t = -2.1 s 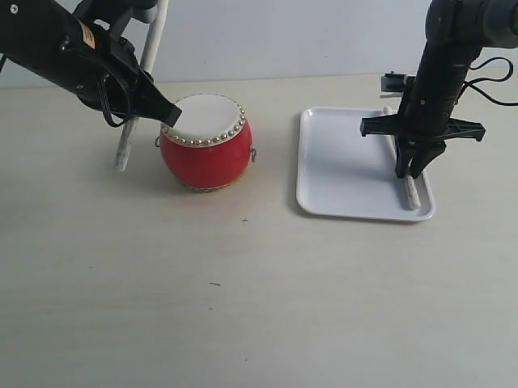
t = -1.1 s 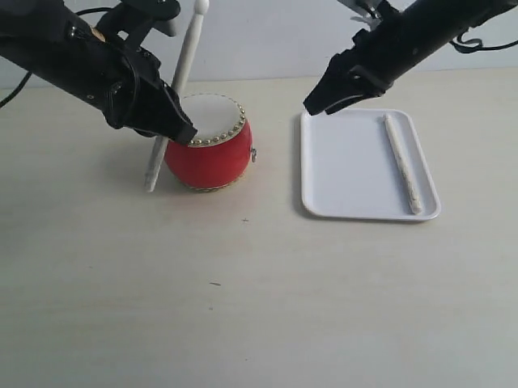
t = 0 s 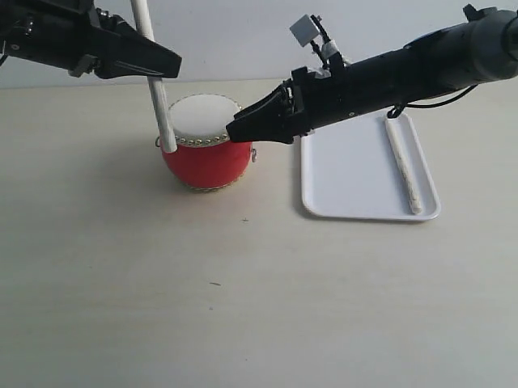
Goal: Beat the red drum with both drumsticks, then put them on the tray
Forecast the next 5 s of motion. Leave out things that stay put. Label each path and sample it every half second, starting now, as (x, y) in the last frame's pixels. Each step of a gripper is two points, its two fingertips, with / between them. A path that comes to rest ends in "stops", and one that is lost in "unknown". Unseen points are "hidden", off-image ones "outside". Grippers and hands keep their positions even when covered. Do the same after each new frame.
white drumstick: (151, 61) (155, 61) (158, 61) (168, 63) (168, 57) (178, 48) (208, 43) (285, 38) (320, 48) (348, 92) (346, 145)
robot's left gripper: (174, 64)/(179, 66) (174, 58)/(179, 59) (181, 58)/(185, 59) (196, 63)/(200, 64) (194, 57)/(200, 58) (163, 48)/(181, 48) (90, 36)/(91, 35) (47, 46)/(47, 46) (4, 26)/(4, 26) (13, 29)/(13, 29) (19, 29)/(19, 29)
robot's right gripper: (226, 137)/(234, 126) (188, 125)/(196, 108) (162, 123)/(171, 106) (155, 125)/(162, 110) (153, 118)/(156, 113) (150, 98)/(154, 97) (185, 92)/(193, 93) (273, 84)/(281, 86) (304, 102)/(314, 104) (338, 139)/(348, 141) (336, 189)/(346, 191)

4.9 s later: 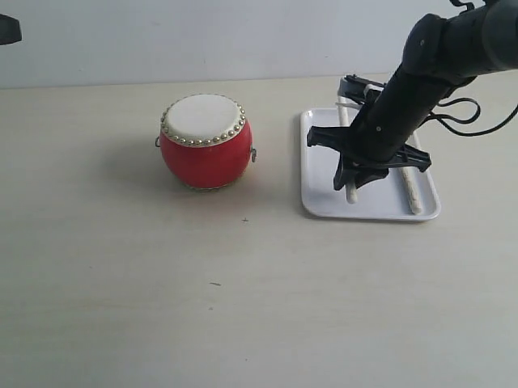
white drumstick: (346, 144) (346, 148) (344, 154) (326, 160) stops
robot's left gripper: (18, 29)/(19, 29) (20, 30)/(21, 30) (22, 29)/(23, 29) (23, 29)/(23, 29) (24, 29)/(24, 29) (20, 37)/(20, 37) outside outside outside outside outside
robot's right gripper: (336, 186)/(346, 188) (335, 186)/(345, 189) (334, 194)/(344, 196) (325, 186)/(351, 191) (327, 120)/(352, 124) (346, 62)/(347, 62) (382, 3)/(382, 3) outside stops

